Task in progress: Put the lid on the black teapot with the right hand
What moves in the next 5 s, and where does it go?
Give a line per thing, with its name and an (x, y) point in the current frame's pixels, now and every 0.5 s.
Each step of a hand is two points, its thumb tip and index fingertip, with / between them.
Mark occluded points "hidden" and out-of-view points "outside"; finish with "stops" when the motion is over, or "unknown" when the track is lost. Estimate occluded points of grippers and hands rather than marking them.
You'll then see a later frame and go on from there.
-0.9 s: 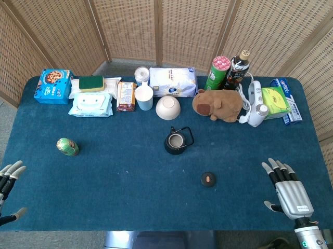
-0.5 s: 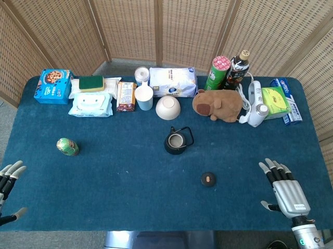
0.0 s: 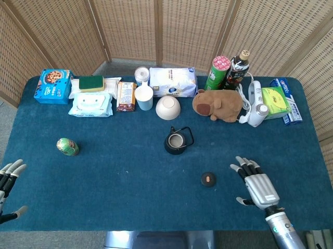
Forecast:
round black teapot lid: (208, 179) (208, 179) (208, 179) (208, 179) (208, 179) (208, 180) (205, 179) (193, 174) (180, 159) (177, 147) (176, 141)
left robot hand: (27, 207)/(27, 165) (26, 206)/(24, 164) (26, 206)/(24, 164) (27, 206)/(26, 164) (27, 206)/(26, 164) (27, 205)/(26, 163) (27, 205)/(26, 163) (28, 205)/(28, 163) (29, 206)/(29, 163) (28, 203)/(28, 161) (26, 201)/(25, 159)
right robot hand: (237, 198)/(231, 165) (219, 198)/(211, 170) (214, 195)/(207, 169) (213, 192)/(206, 169) (211, 189)/(206, 170) (210, 188)/(206, 171) (207, 188)/(203, 171) (195, 183)/(191, 165) (183, 168)/(178, 150) (180, 155)/(175, 138) (179, 149)/(175, 132)

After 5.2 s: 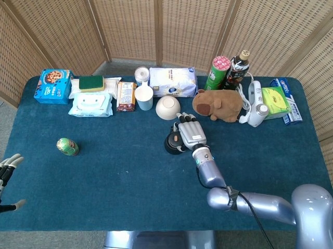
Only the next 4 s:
right robot hand: (178, 147)/(174, 130) (177, 148)/(173, 131) (176, 148)/(172, 129) (175, 146)/(170, 124) (172, 142)/(170, 119) (171, 140)/(169, 118) (168, 142)/(165, 120) (161, 149)/(155, 125) (182, 152)/(177, 121)

